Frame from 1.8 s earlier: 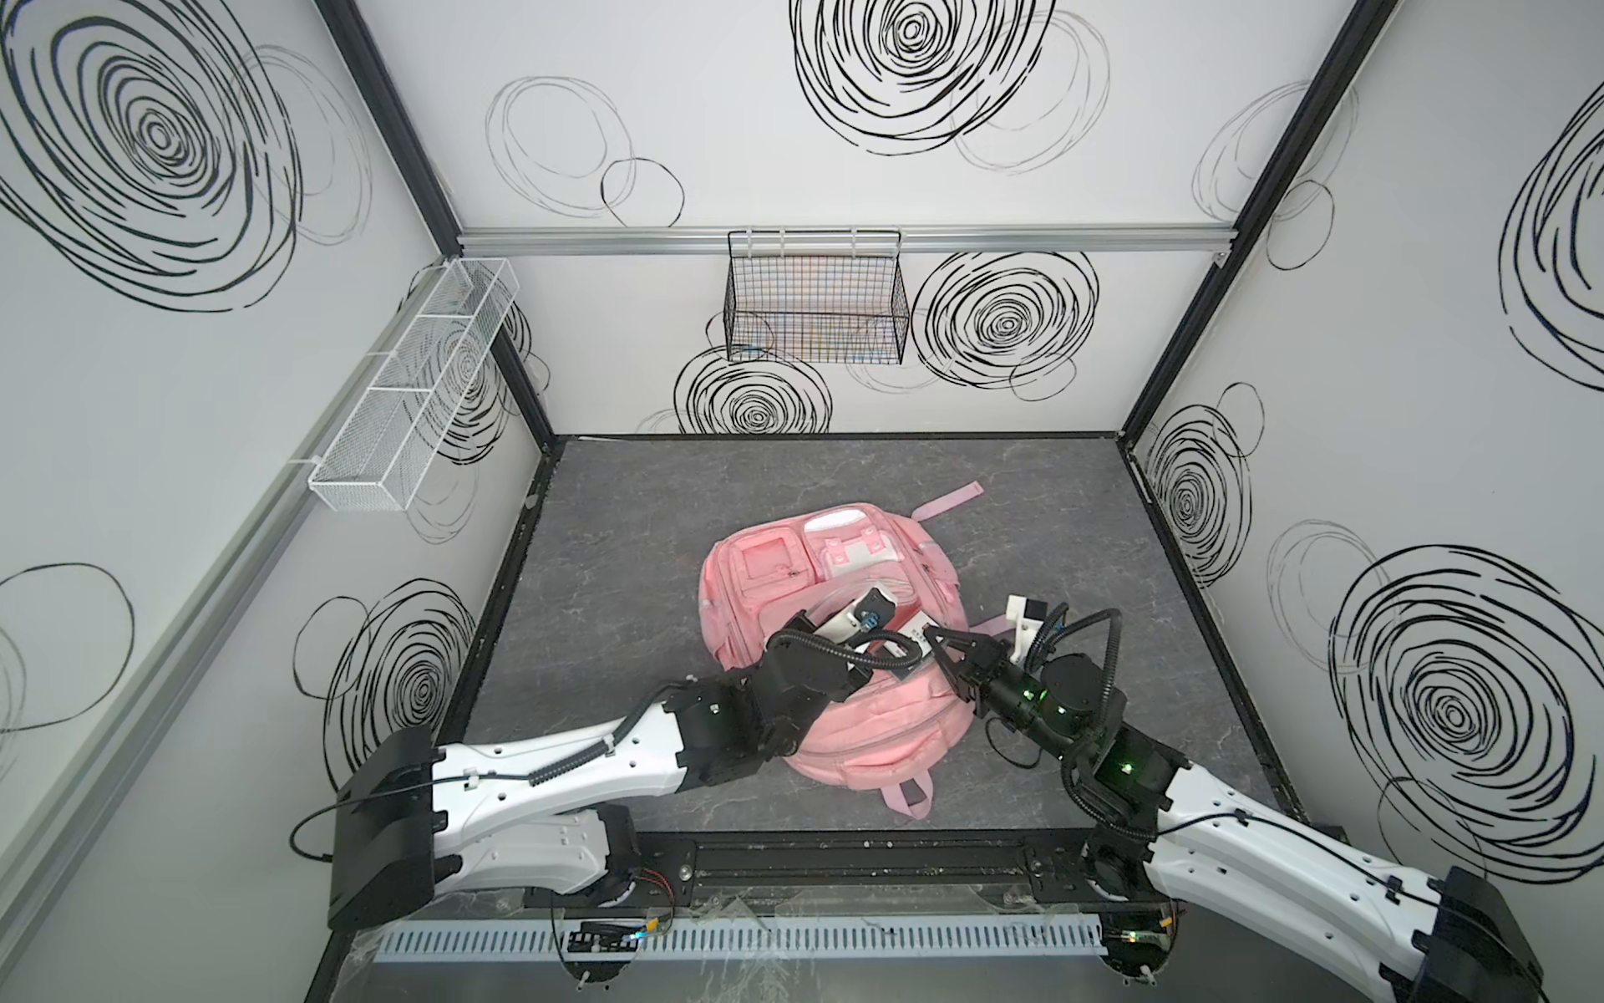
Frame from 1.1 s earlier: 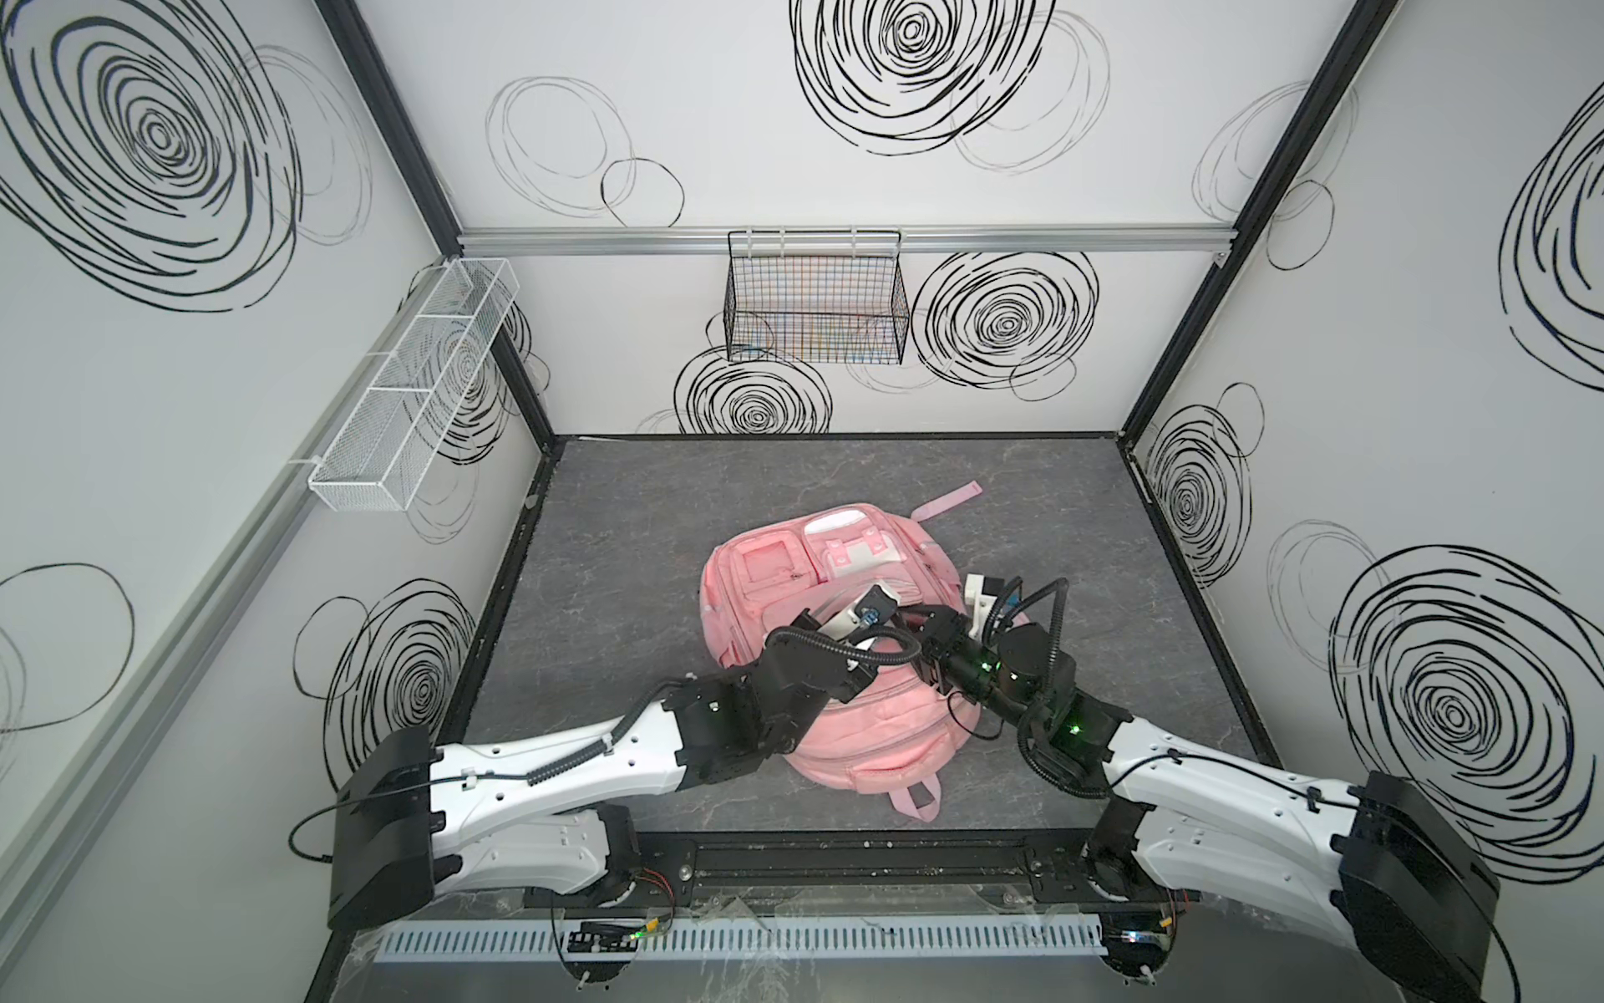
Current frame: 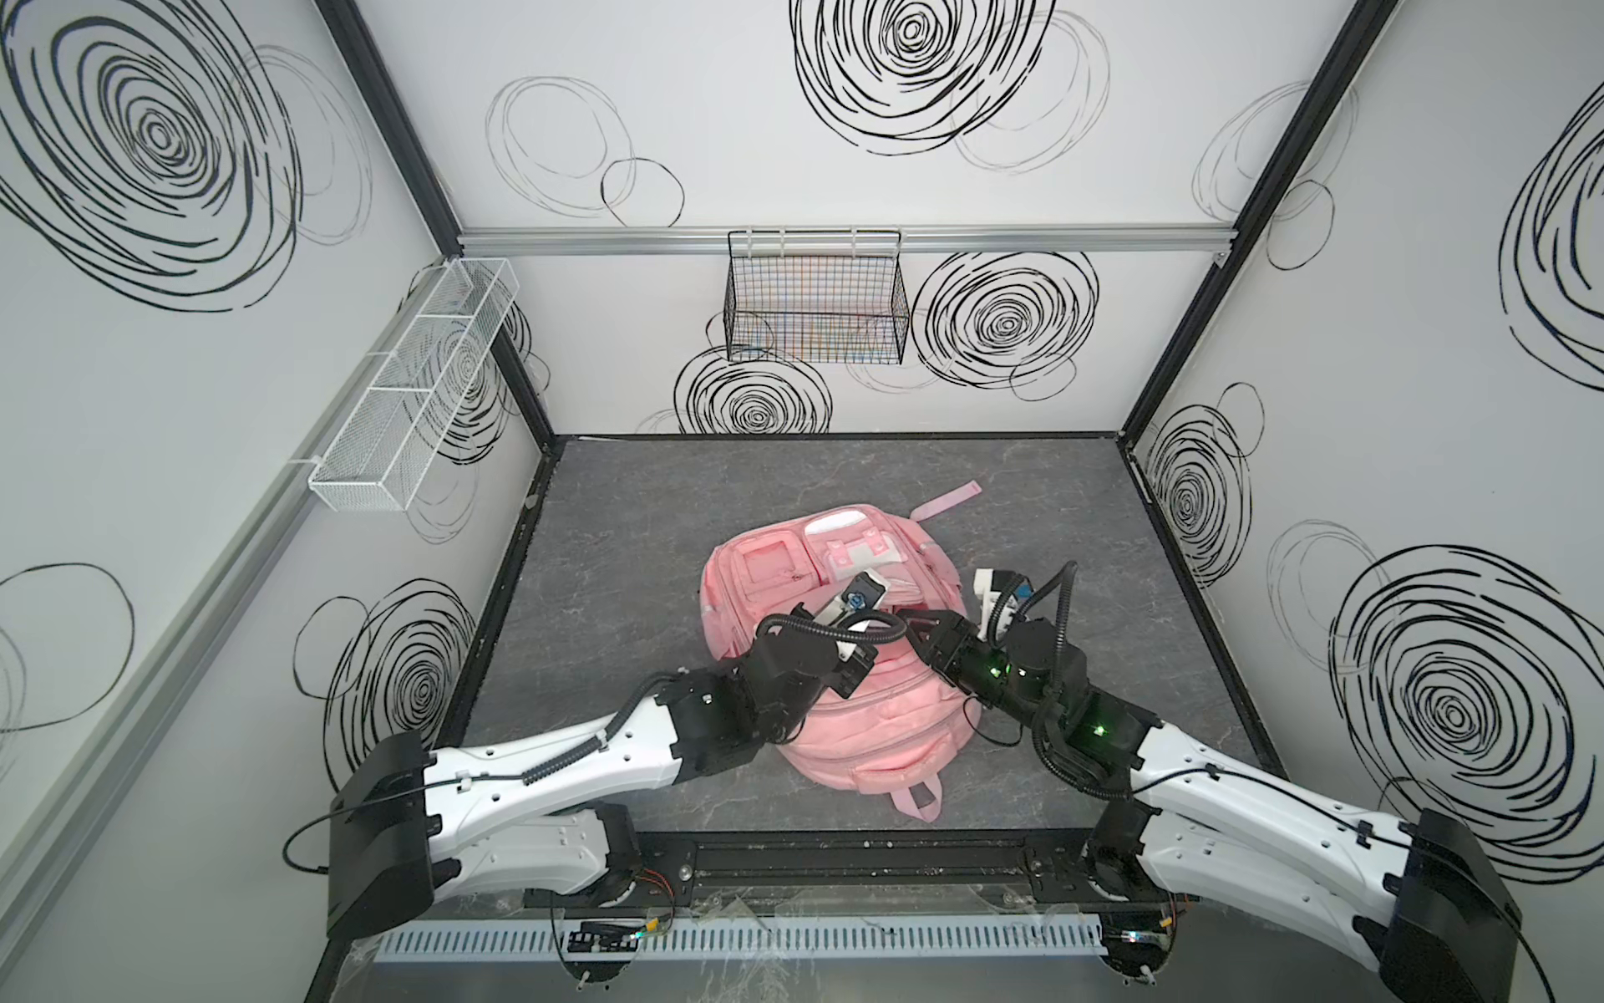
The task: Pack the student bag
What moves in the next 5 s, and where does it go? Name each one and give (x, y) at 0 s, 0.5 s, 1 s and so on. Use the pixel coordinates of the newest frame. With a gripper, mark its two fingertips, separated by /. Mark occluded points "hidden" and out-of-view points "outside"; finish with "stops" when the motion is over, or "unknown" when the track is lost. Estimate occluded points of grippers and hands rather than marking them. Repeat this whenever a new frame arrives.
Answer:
robot's left gripper: (865, 601)/(867, 602) (850, 556)/(883, 575) (745, 541)/(782, 550) (662, 576)/(700, 578) (654, 581)/(692, 583) (647, 581)/(686, 583) (648, 580)/(686, 581) (743, 602)/(775, 635) (819, 647)/(828, 689) (833, 651)/(836, 683) (833, 672)/(833, 675)
robot's right gripper: (895, 615)/(907, 626) (921, 654)/(940, 662) (841, 719)/(868, 720) (779, 721)/(806, 729) (780, 714)/(807, 726) (797, 711)/(816, 722) (813, 724)/(813, 725) (824, 697)/(825, 697) (851, 685)/(852, 685) stops

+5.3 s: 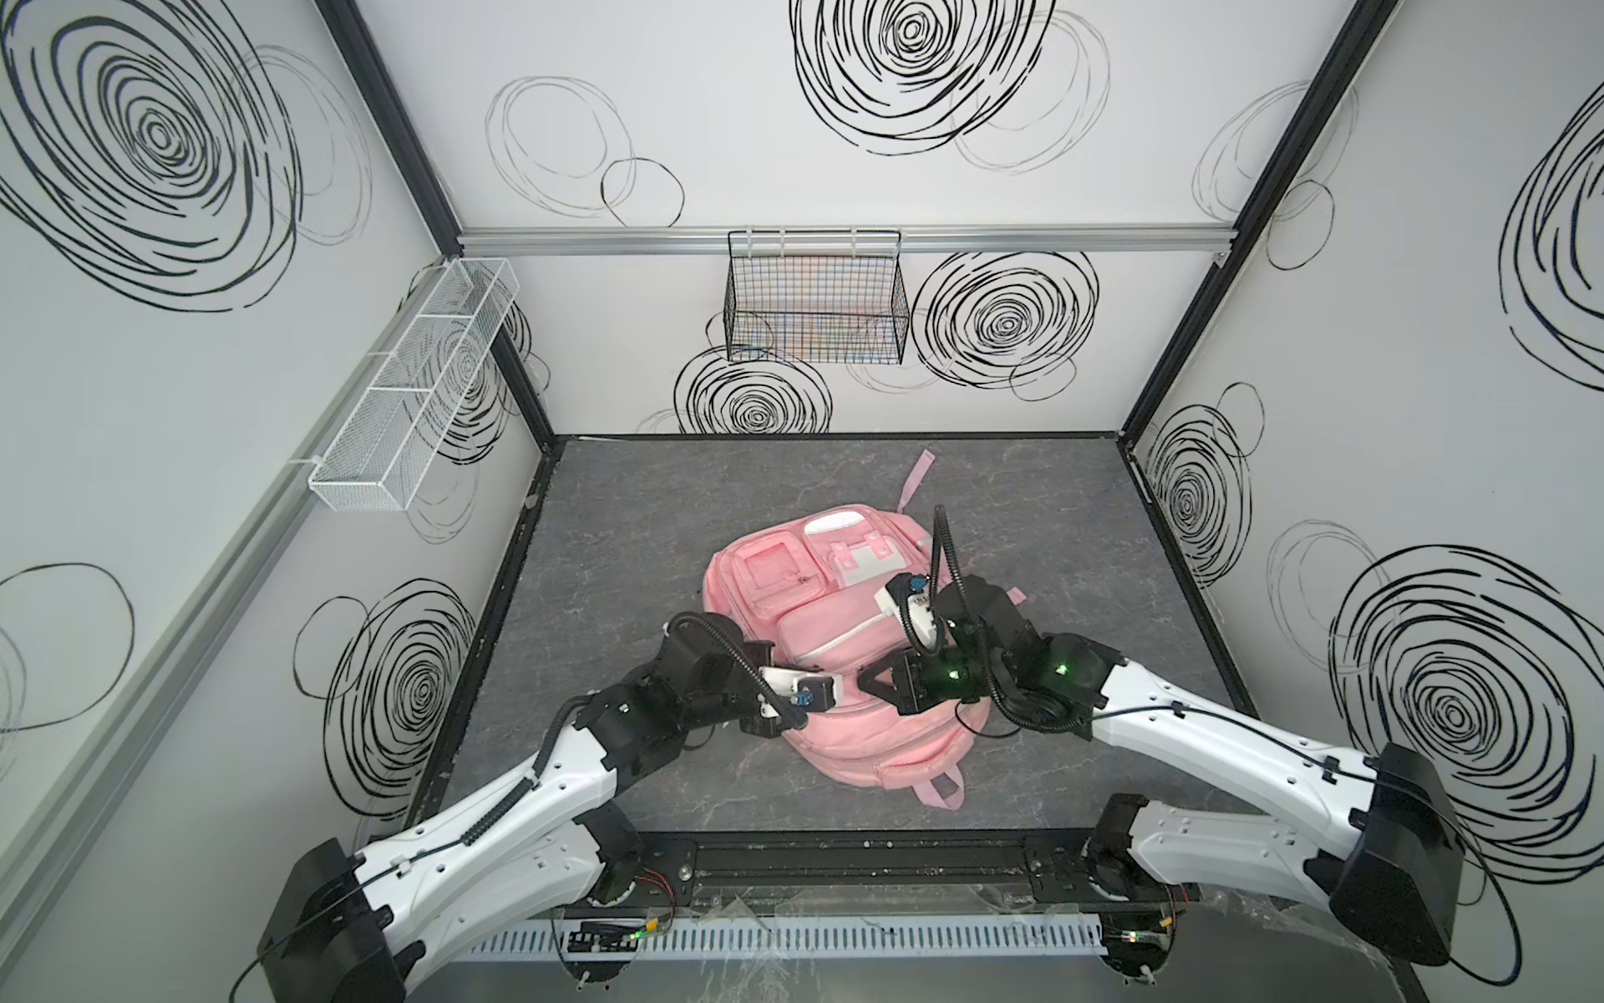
robot's left gripper: (820, 670)/(821, 674) (802, 642)/(809, 680) (844, 652)/(849, 689) (840, 668)/(840, 673) (828, 647)/(833, 675) (855, 655)/(860, 684) (860, 657)/(864, 682) (859, 662)/(859, 665) (861, 663)/(861, 666) (857, 662)/(857, 665) (851, 644)/(857, 668)
robot's right gripper: (862, 680)/(862, 679) (893, 667)/(893, 666) (856, 697)/(857, 696) (865, 685)/(866, 685) (887, 668)/(888, 668) (879, 672)/(880, 672) (875, 674)/(875, 674) (890, 667)/(891, 667) (923, 646)/(924, 646) (915, 638)/(915, 638) (918, 627)/(918, 627)

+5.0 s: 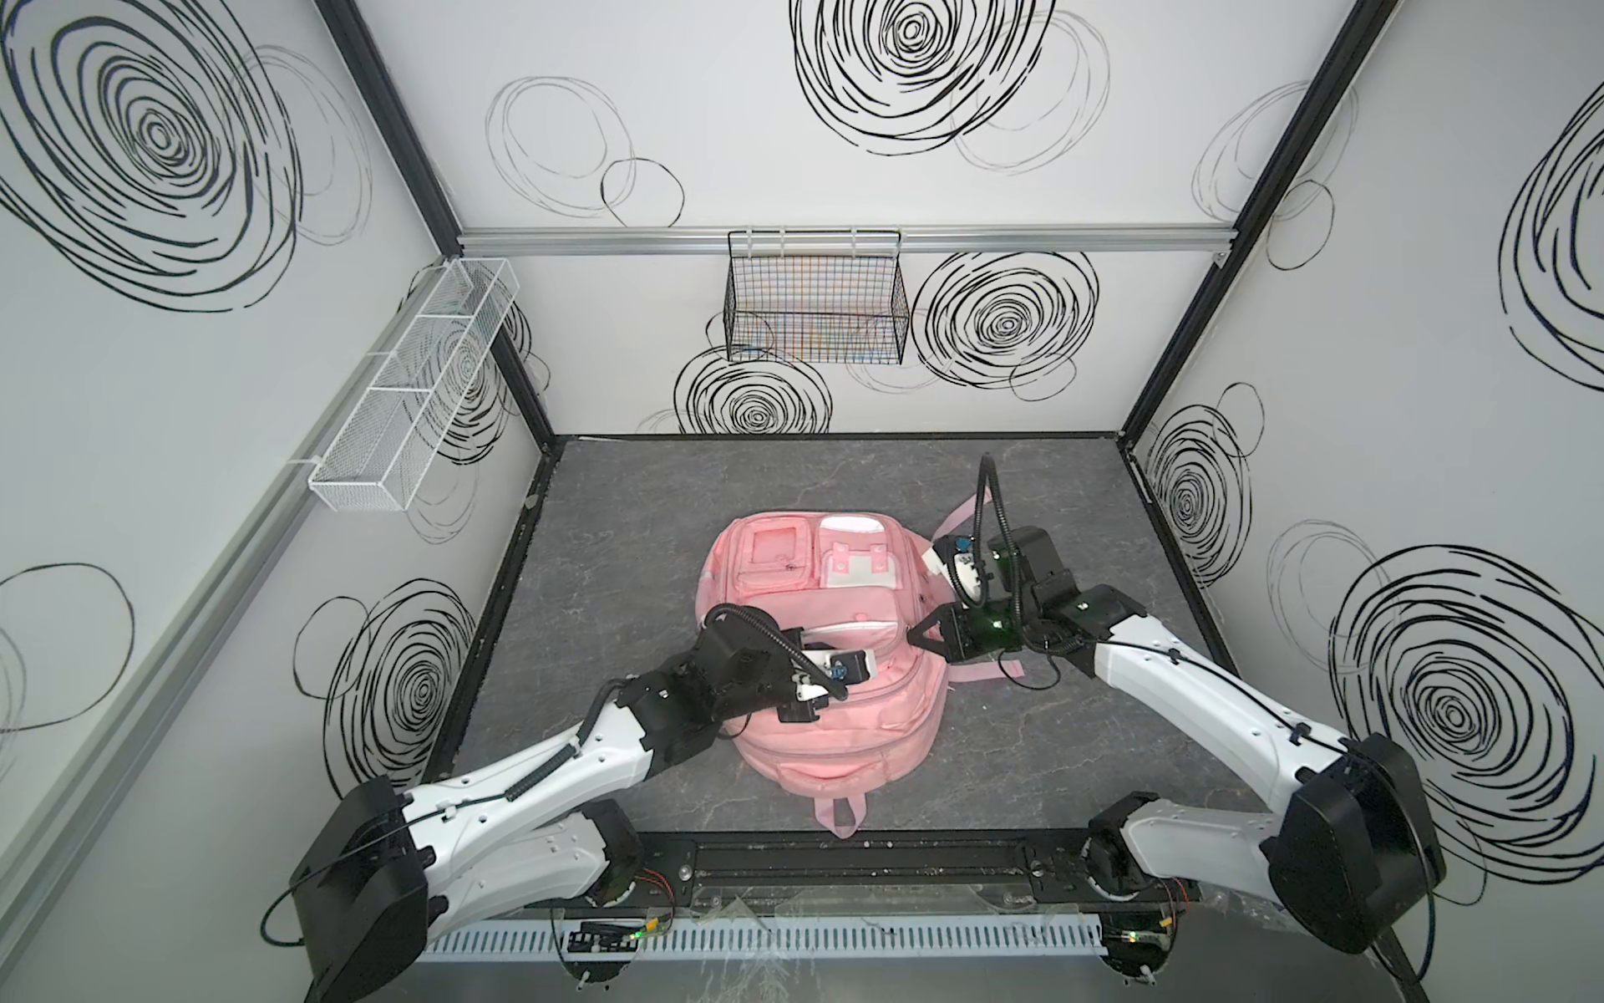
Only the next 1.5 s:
pink backpack: (822, 652) (835, 631) (845, 614) (845, 614)
robot's left gripper: (853, 651)/(857, 668) (749, 549)/(797, 578) (577, 604)/(643, 587) (616, 586)/(677, 583)
robot's right gripper: (913, 632)/(914, 632) (964, 558)/(998, 566) (1074, 576)/(1133, 602) (1059, 578)/(1121, 593)

